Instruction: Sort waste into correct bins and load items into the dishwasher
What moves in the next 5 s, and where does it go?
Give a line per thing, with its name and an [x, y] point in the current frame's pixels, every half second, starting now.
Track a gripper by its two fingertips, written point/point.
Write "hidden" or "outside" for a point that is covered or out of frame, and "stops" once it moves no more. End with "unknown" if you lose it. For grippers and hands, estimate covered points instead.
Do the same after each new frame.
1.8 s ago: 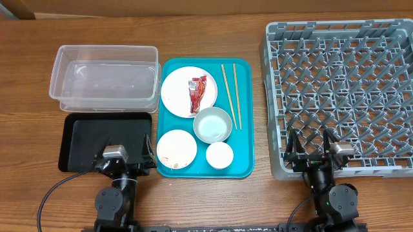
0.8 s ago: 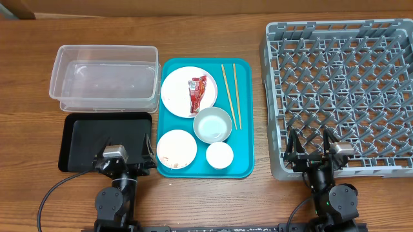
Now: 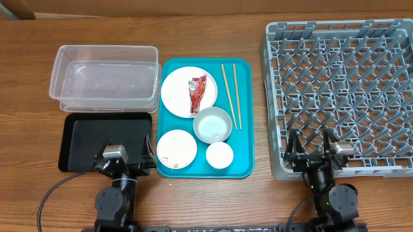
pinkish white bowl: [177, 149] [177, 149] [177, 149] [177, 149] [177, 149] [177, 149] [177, 149] [177, 149] [174, 148] [154, 145] [139, 139]
white rice: [176, 151] [176, 151] [176, 151] [176, 151] [176, 151] [176, 151] [176, 151] [176, 151] [173, 150] [154, 147] [135, 150]
robot's left gripper: [112, 139]/[145, 135] [112, 139]/[145, 135] [109, 137]/[142, 133] [136, 130]/[163, 138] [150, 131]/[179, 135] [188, 148]/[212, 149] [194, 151]/[213, 152] [181, 144]/[201, 145] [193, 152]/[194, 152] [175, 142]/[176, 142] [136, 128]/[136, 128]
robot's right gripper: [293, 129]/[325, 130] [293, 129]/[325, 130] [293, 129]/[325, 129] [275, 141]/[305, 129] [285, 136]/[320, 128] [274, 127]/[306, 127] [276, 129]/[308, 132] [275, 129]/[307, 132] [272, 127]/[303, 131] stops

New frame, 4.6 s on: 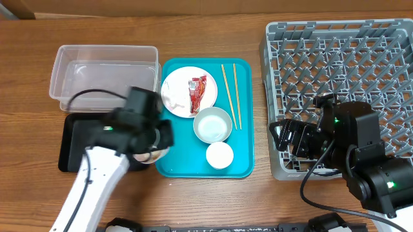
pinkish white bowl: [150, 144] [136, 137] [125, 133] [120, 132] [128, 132] [150, 137] [172, 141] [181, 142] stops
white rice: [149, 146] [131, 150] [119, 153] [117, 152] stops
white cup: [219, 155] [219, 155] [219, 155] [219, 155] [219, 155] [219, 155] [219, 155] [219, 155] [223, 151] [220, 135] [218, 119]
pale grey bowl: [212, 125] [212, 125] [212, 125] [212, 125] [212, 125] [212, 125] [212, 125] [221, 121] stops
robot's left gripper: [168, 138]/[168, 138] [134, 128]/[134, 128] [116, 125]/[116, 125] [114, 124]/[114, 124] [114, 124]/[114, 124] [150, 140]/[150, 140] [186, 142]/[189, 142] [186, 131]/[206, 132] [209, 147]/[209, 147] [197, 126]/[197, 126] [203, 112]/[203, 112]
robot's right gripper: [271, 127]/[303, 131] [271, 127]/[303, 131] [271, 127]/[303, 131] [271, 127]/[303, 131] [271, 127]/[303, 131] [271, 127]/[303, 131] [272, 128]/[303, 133] [272, 129]/[303, 134] [272, 129]/[304, 134] [268, 128]/[298, 130] [234, 136]/[249, 115]

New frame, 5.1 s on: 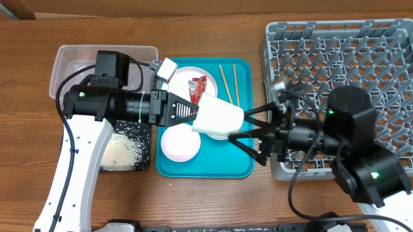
white cup: [217, 116] [217, 117] [216, 117] [244, 131] [272, 145] [295, 157] stops
red wrapper: [197, 93] [197, 93] [197, 93] [197, 93] [197, 93] [197, 93] [197, 93] [197, 93] [196, 97] hidden [110, 80]
robot's left gripper: [204, 112]/[204, 112] [204, 112]/[204, 112] [203, 114]/[204, 112] [186, 124]/[200, 121] [183, 124]/[198, 122] [174, 118]/[190, 116] [177, 99]/[199, 101] [189, 88]/[209, 89] [199, 95]/[199, 95] [149, 60]/[149, 60] [145, 66]/[168, 64]
robot's right gripper: [228, 137]/[240, 115] [219, 133]/[228, 113] [225, 129]/[233, 116] [301, 140]/[322, 145] [295, 146]/[323, 156] [297, 112]/[330, 125] [293, 119]/[327, 128] [290, 119]/[323, 128] stops

